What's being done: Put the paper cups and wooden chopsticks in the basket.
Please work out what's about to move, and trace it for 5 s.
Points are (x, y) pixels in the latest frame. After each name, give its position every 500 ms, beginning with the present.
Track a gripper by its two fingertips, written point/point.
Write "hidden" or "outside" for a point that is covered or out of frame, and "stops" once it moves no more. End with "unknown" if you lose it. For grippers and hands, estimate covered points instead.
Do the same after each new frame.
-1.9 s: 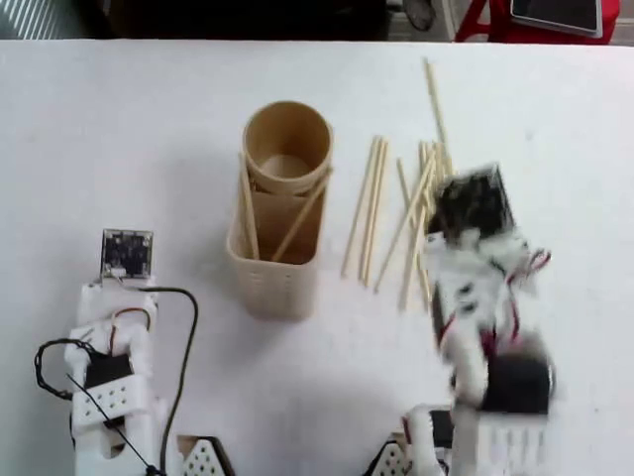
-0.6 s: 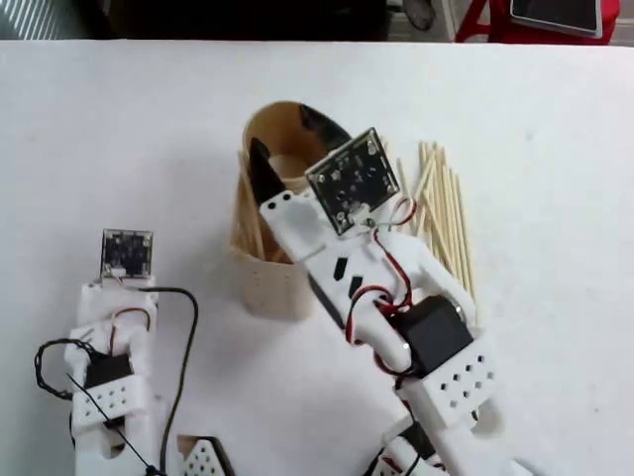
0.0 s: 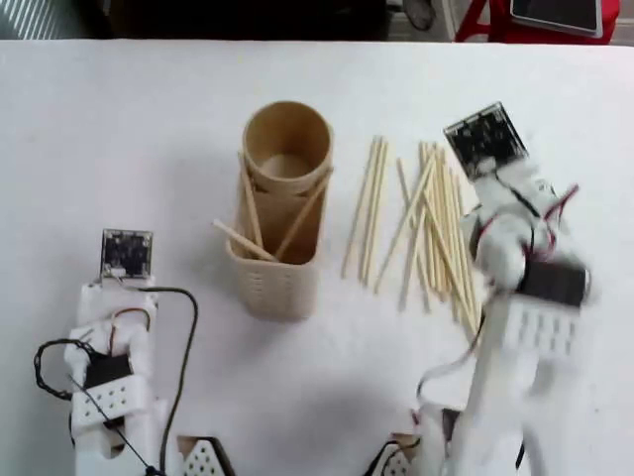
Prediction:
wooden chopstick: (415, 236) (415, 236) (430, 217) (445, 198) (403, 181) (323, 165) (243, 149) (266, 220) stops
wooden chopstick: (450, 264) (450, 264) (437, 247) (424, 231) (419, 224) stops
wooden chopstick: (405, 221) (405, 221) (401, 228) (397, 234) stops
right gripper: (485, 198)/(513, 184) (446, 236)/(468, 224) (448, 221)/(464, 213) (451, 206)/(461, 201) (397, 179)/(408, 171) (305, 144)/(323, 129) (214, 108)/(238, 87) (345, 145)/(383, 119) (465, 205)/(493, 192) (478, 238)/(500, 228) (467, 248)/(487, 238)

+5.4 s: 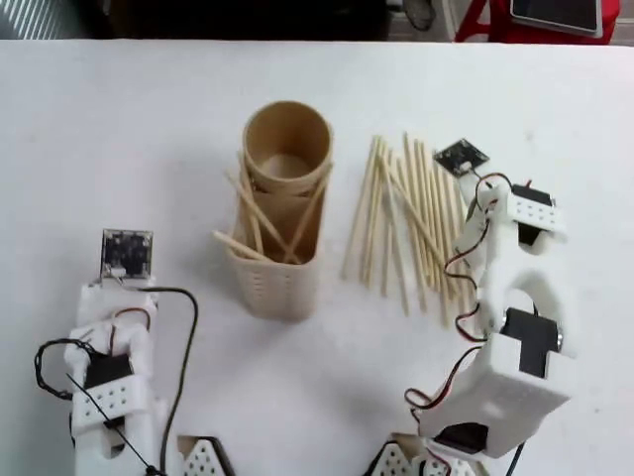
wooden chopstick: (467, 250) (467, 250) (468, 250) (477, 247) (478, 225) (382, 178) (286, 131) (260, 162) (281, 244) (285, 261) (285, 261)
right gripper: (464, 248)/(483, 238) (459, 246)/(478, 237) (457, 245)/(474, 238) (473, 245)/(481, 242) (474, 223)/(482, 220) (378, 179)/(387, 174) (281, 136)/(292, 128) (308, 133)/(320, 124) (416, 159)/(430, 149) (470, 206)/(486, 199) (459, 238)/(475, 230)

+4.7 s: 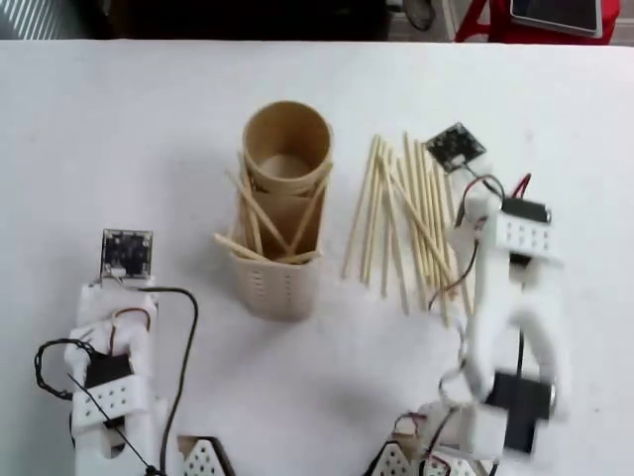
wooden chopstick: (459, 243) (459, 243) (457, 243) (455, 243) (472, 217) (476, 177) (419, 145) (323, 126) (226, 107) (251, 170) (271, 221)
right gripper: (466, 230)/(482, 221) (455, 244)/(471, 236) (453, 243)/(465, 237) (451, 241)/(460, 238) (469, 222)/(477, 219) (474, 197)/(483, 193) (418, 181)/(430, 176) (327, 157)/(339, 150) (237, 134)/(248, 124) (362, 144)/(379, 132) (456, 169)/(477, 156)

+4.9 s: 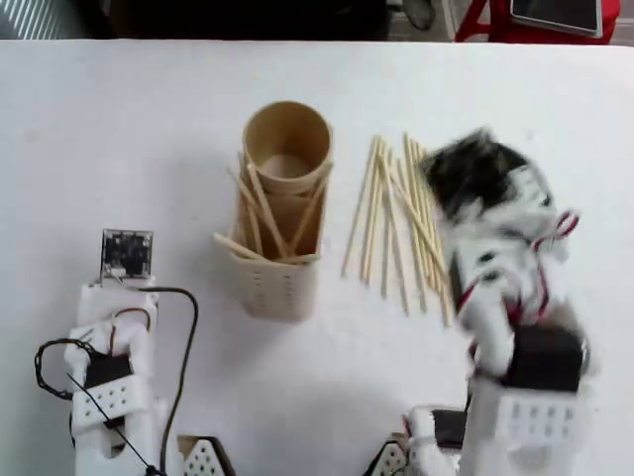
wooden chopstick: (440, 224) (440, 224) (437, 224) (441, 215) (432, 166) (404, 117) (347, 159) (289, 200) (266, 216) stops
wooden chopstick: (424, 214) (424, 214) (424, 214) (426, 223) (428, 228) stops
right gripper: (462, 153)/(483, 139) (432, 232)/(451, 222) (426, 230)/(441, 223) (437, 217)/(447, 212) (431, 181)/(441, 176) (406, 141)/(420, 134) (359, 146)/(384, 128) (312, 152)/(349, 121) (322, 169)/(357, 140) (369, 193)/(395, 174) (417, 218)/(432, 208)

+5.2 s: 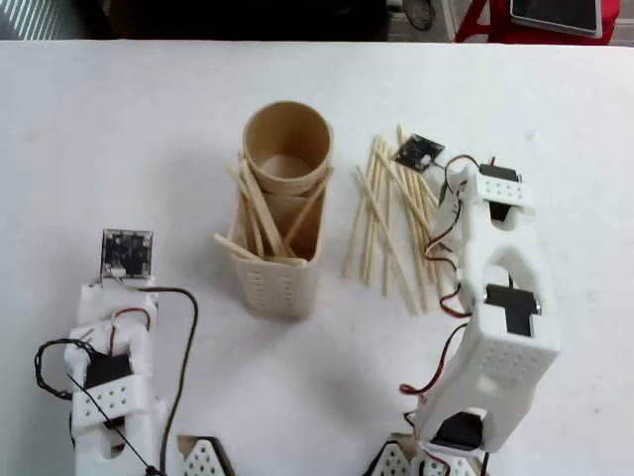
wooden chopstick: (436, 228) (458, 203) (479, 178) (359, 158) (261, 139) (265, 216) stops
wooden chopstick: (428, 228) (428, 228) (428, 228) (428, 228) (428, 228) (428, 228) hidden (428, 228) (428, 228) (442, 226) (462, 141)
wooden chopstick: (419, 215) (419, 215) (419, 215) (419, 215) (419, 215) (419, 215) (419, 215) (419, 215) (419, 215) (432, 216) (447, 228)
right gripper: (436, 228)/(447, 222) (456, 206)/(466, 201) (477, 184)/(484, 180) (350, 154)/(361, 147) (244, 128)/(257, 118) (245, 127)/(281, 94) (376, 167)/(408, 142) (457, 220)/(478, 208) (428, 233)/(448, 223) (439, 228)/(447, 224) (468, 187)/(477, 183)

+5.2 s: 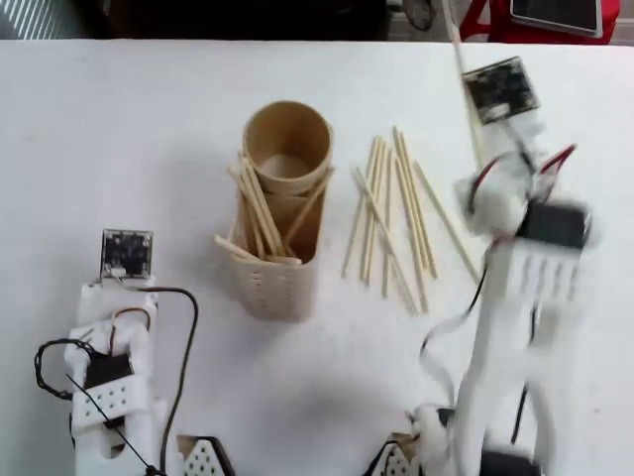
wooden chopstick: (470, 107) (276, 111) (276, 203) (276, 221) stops
wooden chopstick: (453, 233) (453, 233) (453, 233) (453, 233) (453, 233) (453, 233) (452, 232) (451, 230) (449, 228) (472, 174) (361, 107)
right gripper: (479, 171)/(489, 167) (279, 154)/(294, 145) (260, 145)/(290, 122) (350, 165)/(372, 147) (473, 198)/(494, 187) (462, 229)/(481, 219) (451, 229)/(467, 220) (448, 227)/(460, 221) (445, 225)/(454, 221) (472, 182)/(479, 178) (366, 151)/(378, 143)

